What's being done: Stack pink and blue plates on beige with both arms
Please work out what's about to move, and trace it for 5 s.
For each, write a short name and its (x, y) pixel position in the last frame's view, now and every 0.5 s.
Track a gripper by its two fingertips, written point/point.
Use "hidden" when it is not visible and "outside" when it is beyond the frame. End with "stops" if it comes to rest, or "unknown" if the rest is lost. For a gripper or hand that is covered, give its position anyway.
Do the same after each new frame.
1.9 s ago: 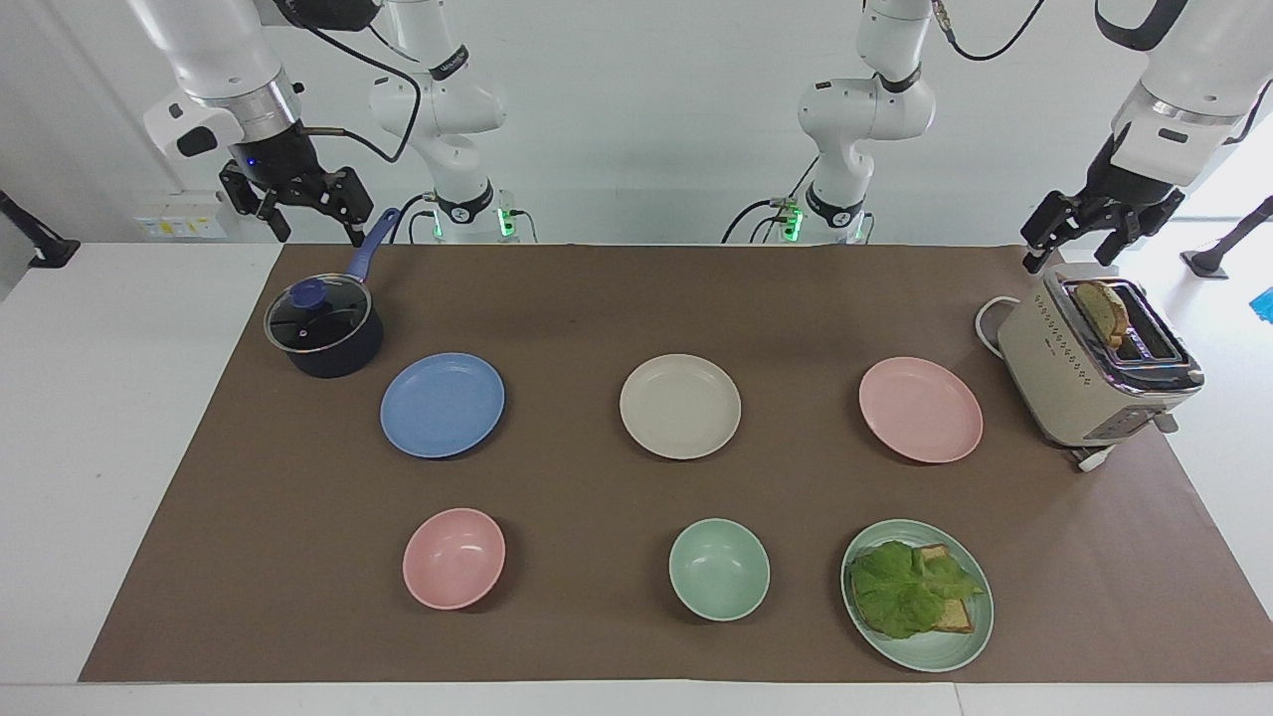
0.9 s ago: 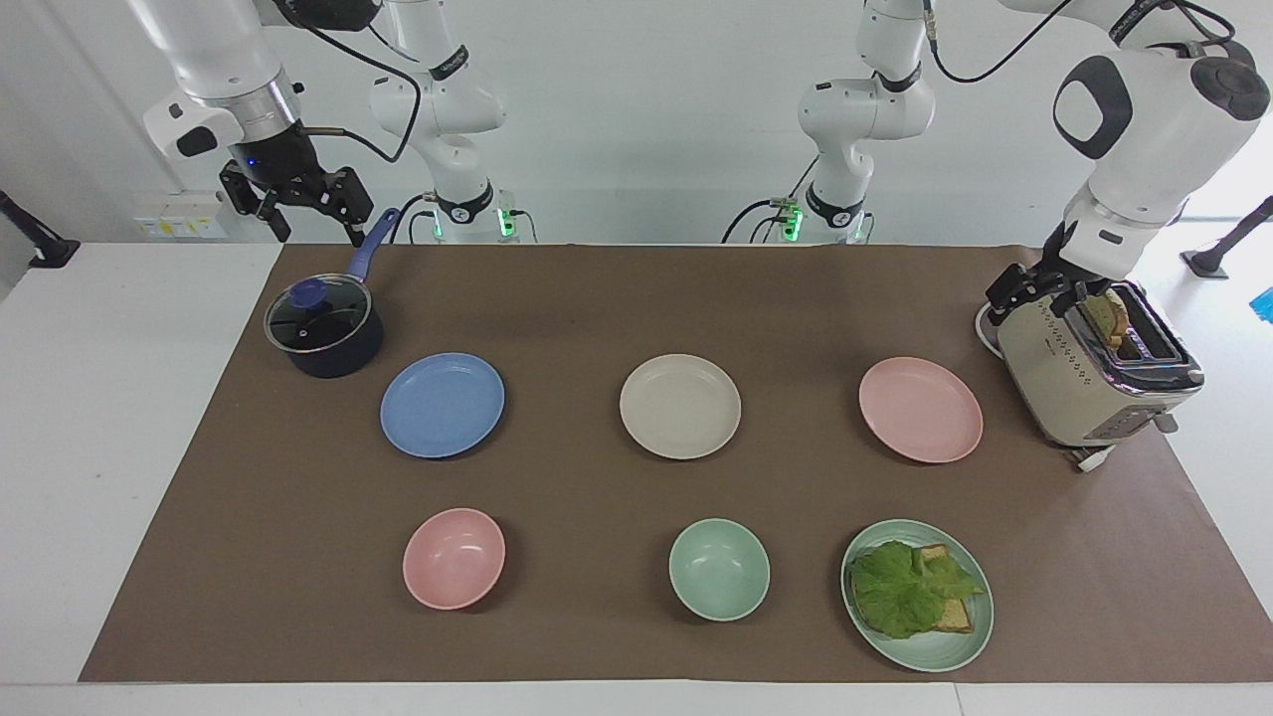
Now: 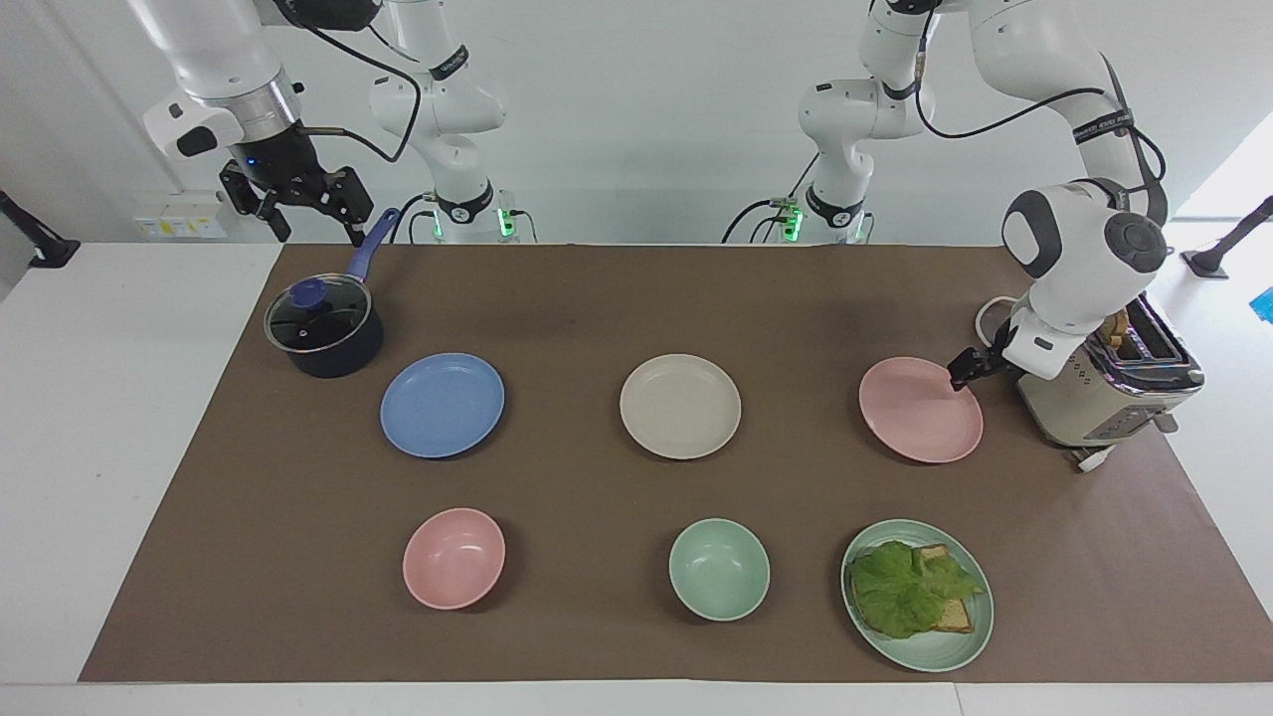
pink plate: (921, 410) (921, 410) (921, 410) (919, 409) (908, 399) (877, 381) (804, 379) (735, 381) (707, 388) (681, 394) (680, 400)
robot's left gripper: (959, 384)/(1010, 376) (955, 392)/(1004, 383) (948, 397)/(995, 388) (959, 400)/(971, 398) (959, 384)/(963, 384) (940, 365)/(942, 365) (862, 365)/(864, 365) (784, 372)/(786, 371) (745, 381)/(747, 381) (736, 381)/(738, 381) (723, 382)/(749, 380)

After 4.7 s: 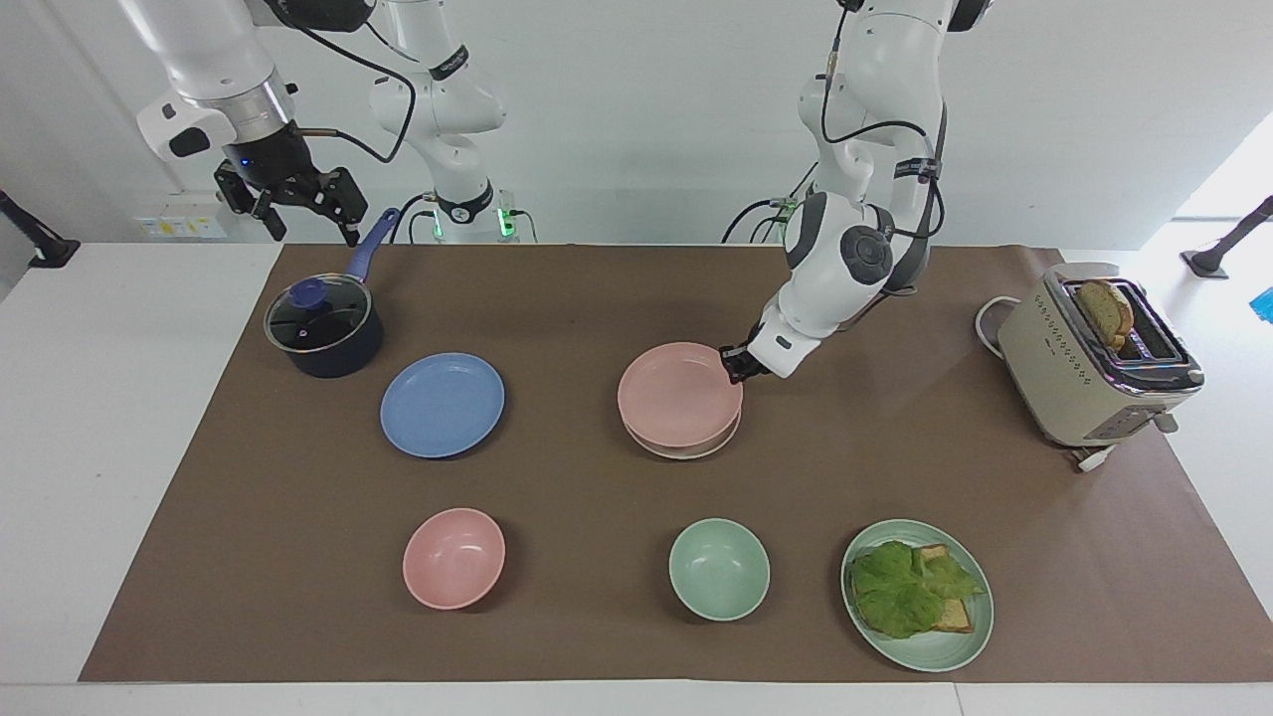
blue plate: (442, 404) (442, 404) (442, 404) (442, 404) (442, 404) (442, 404) (442, 404) (442, 404) (441, 403) (438, 387) (444, 357)
robot's left gripper: (733, 381)/(737, 381) (718, 381)/(758, 379) (772, 401)/(819, 394) (886, 416)/(933, 407) (933, 408)/(983, 400) (962, 365)/(1020, 359) (984, 338)/(1045, 331) (1001, 297)/(1064, 291) stops
robot's right gripper: (283, 236)/(352, 242) (283, 236)/(352, 242) (283, 244)/(351, 250) (301, 303)/(366, 307) (320, 357)/(380, 361) (333, 395)/(391, 396) (350, 412)/(403, 413) (364, 418)/(402, 417) (386, 419)/(391, 419) (372, 387)/(374, 387) (382, 343)/(385, 342)

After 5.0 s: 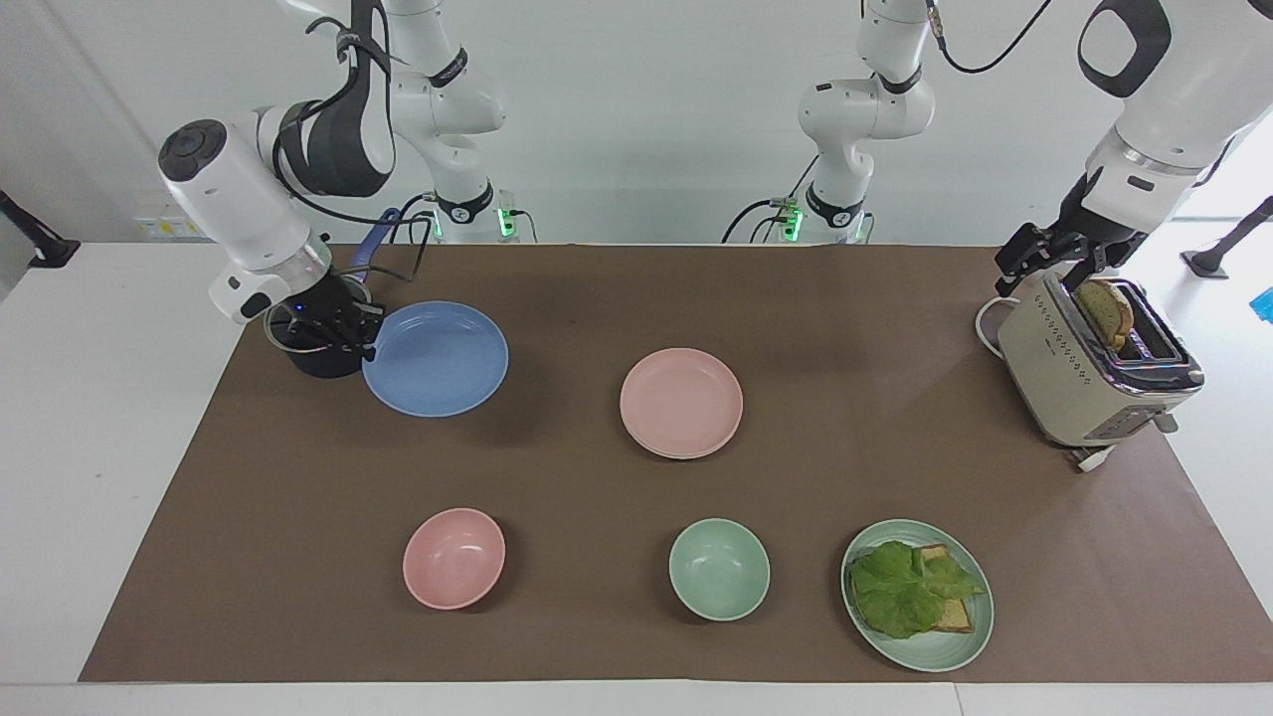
blue plate: (436, 358) (554, 350) (643, 364) (666, 370) (677, 381) (683, 391) stops
robot's right gripper: (377, 343)/(380, 343) (487, 343)/(490, 343) (573, 352)/(576, 352) (614, 375)/(617, 375) (623, 383)/(625, 383) (624, 387)/(626, 387) (618, 392)/(631, 392) (573, 388)/(628, 389) (487, 367)/(548, 372) (394, 311)/(459, 319) (313, 264)/(382, 271)

